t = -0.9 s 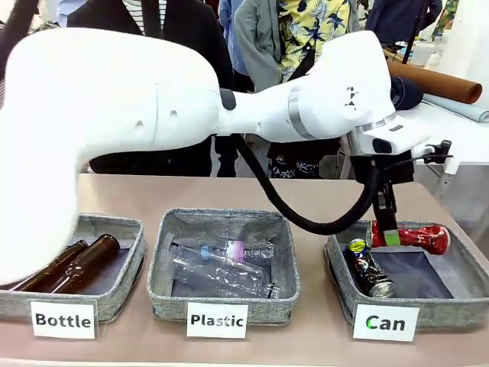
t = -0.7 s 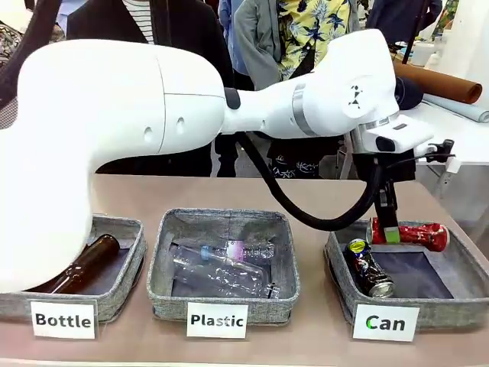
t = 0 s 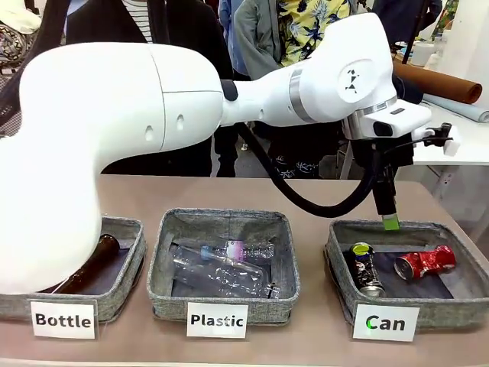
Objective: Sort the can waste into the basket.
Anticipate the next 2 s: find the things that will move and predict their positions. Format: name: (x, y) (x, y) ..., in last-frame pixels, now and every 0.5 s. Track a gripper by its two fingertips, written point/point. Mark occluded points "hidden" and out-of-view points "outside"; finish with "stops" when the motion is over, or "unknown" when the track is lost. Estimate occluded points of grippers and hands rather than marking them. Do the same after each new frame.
robot's left gripper: (393, 228)/(393, 206) (347, 195)/(341, 179) (258, 135)/(237, 137) (67, 126)/(84, 154) (50, 133)/(74, 160)
robot's right gripper: outside outside (402, 170)/(385, 142) (335, 182)/(334, 152) (339, 187)/(339, 157)

